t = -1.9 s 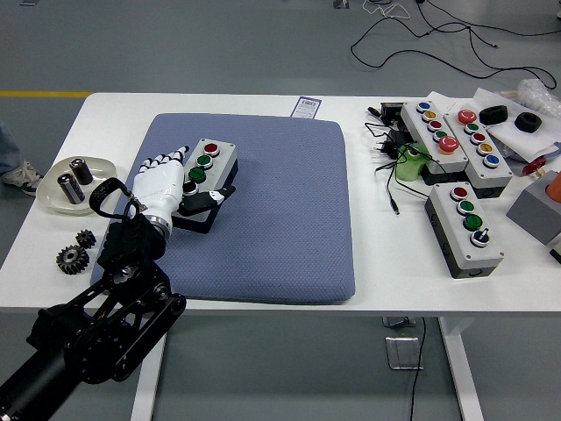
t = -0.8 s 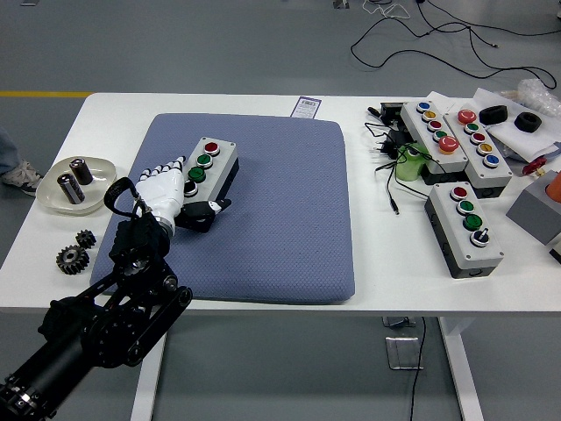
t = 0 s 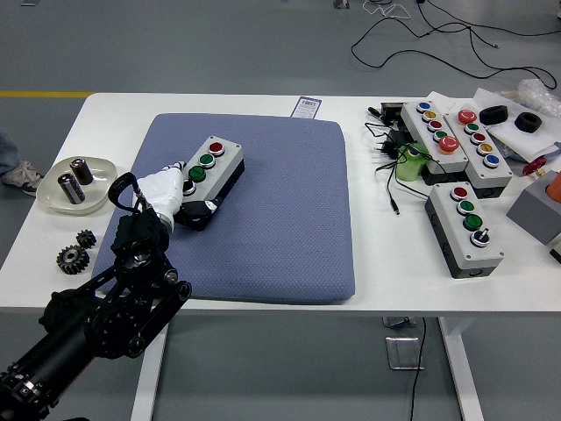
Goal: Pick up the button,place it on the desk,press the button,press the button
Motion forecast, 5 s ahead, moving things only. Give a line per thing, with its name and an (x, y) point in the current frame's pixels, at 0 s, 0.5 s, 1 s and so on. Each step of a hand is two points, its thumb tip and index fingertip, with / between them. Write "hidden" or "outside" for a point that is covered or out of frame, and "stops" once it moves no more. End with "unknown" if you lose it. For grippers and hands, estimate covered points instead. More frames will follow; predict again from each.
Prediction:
grey button box with red and green buttons: (206, 182) (205, 181) (219, 180) (235, 185) (230, 203) (224, 222) (225, 231) stops
white five-fingered robot hand: (220, 200)/(183, 164) (216, 196)/(178, 169) (225, 198)/(197, 162) (234, 205)/(218, 161) (222, 223)/(218, 174) (213, 240)/(214, 191) (215, 250)/(218, 201) (211, 256)/(217, 206) (212, 250)/(224, 186) (217, 217)/(221, 150) (231, 206)/(225, 184)

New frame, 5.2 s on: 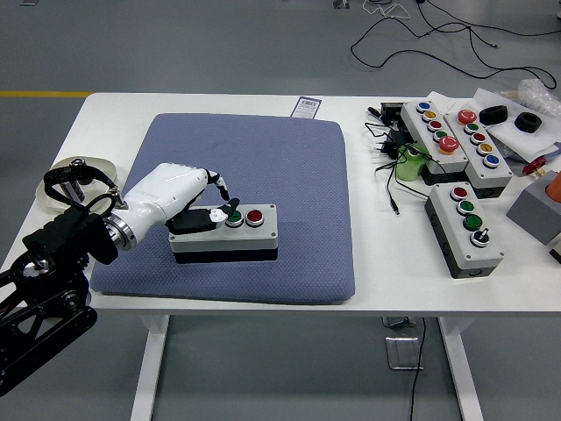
white five-fingered robot hand: (237, 202)/(227, 198) (245, 217)/(238, 207) (242, 225)/(236, 215) (244, 223)/(237, 214) (259, 226)/(252, 215) (266, 229)/(257, 216) (265, 231)/(255, 216) (250, 187)/(244, 176) (165, 138)/(175, 115) (68, 135)/(90, 97) (26, 152)/(45, 117)

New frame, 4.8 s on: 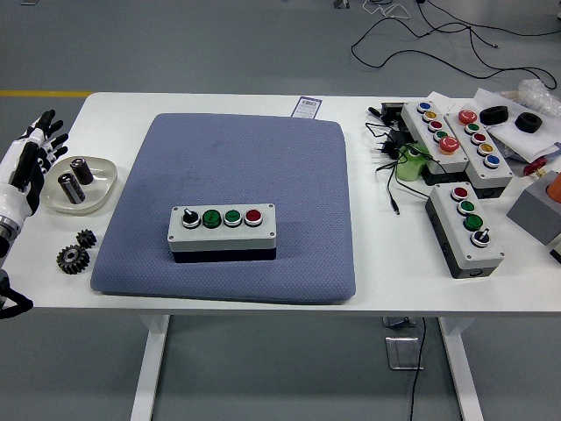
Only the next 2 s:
white five-fingered robot hand: (33, 147)/(52, 113) (14, 158)/(35, 124) (34, 135)/(39, 117) (51, 115)/(31, 93) (58, 105)/(14, 63)

